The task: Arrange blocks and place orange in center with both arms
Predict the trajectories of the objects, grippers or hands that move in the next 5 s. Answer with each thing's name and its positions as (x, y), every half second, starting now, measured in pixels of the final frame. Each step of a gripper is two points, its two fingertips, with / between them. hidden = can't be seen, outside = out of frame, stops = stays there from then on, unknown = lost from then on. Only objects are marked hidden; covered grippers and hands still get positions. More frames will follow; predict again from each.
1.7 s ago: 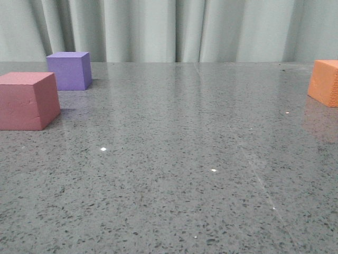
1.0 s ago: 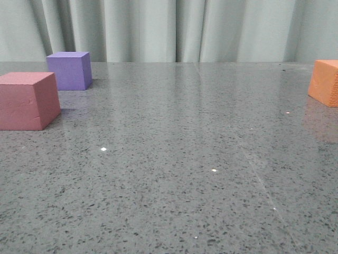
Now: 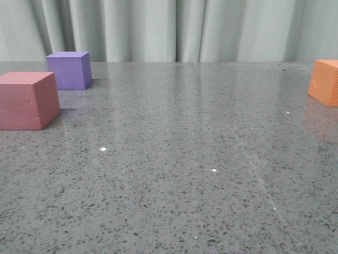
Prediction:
orange block: (332, 83) (332, 83) (332, 83) (332, 83) (332, 83) (310, 74) (255, 52) (200, 29) (163, 66) (156, 81) (154, 83)
robot's right gripper: outside outside outside outside (331, 46)/outside (323, 85)/outside (286, 31)/(316, 34) (180, 30)/(208, 38) (141, 71)/(171, 75) (138, 78)/(176, 83) (149, 6)/(191, 8)

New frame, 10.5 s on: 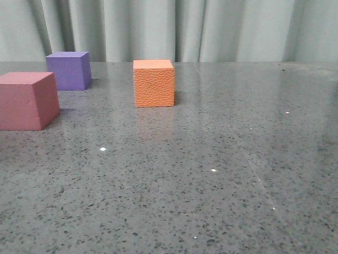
orange block: (154, 83) (154, 83) (154, 83) (154, 83) (154, 83) (153, 83) (148, 72) (121, 28) (61, 27) (47, 51) (48, 71)
robot's left gripper: outside outside outside (136, 26)/(177, 19) (130, 49)/(170, 44) (133, 73)/(172, 70) (142, 74)/(166, 72) outside (47, 19)/(72, 19) (39, 41)/(63, 40) (42, 64)/(65, 63)

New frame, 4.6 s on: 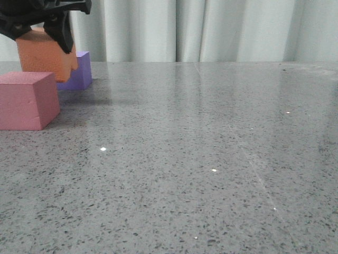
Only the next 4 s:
orange block: (46, 55) (48, 75) (52, 81) stops
robot's left gripper: (41, 44)/(65, 43) (43, 70)/(66, 69) (45, 74)/(80, 73) (21, 33)/(66, 31) outside outside outside outside outside

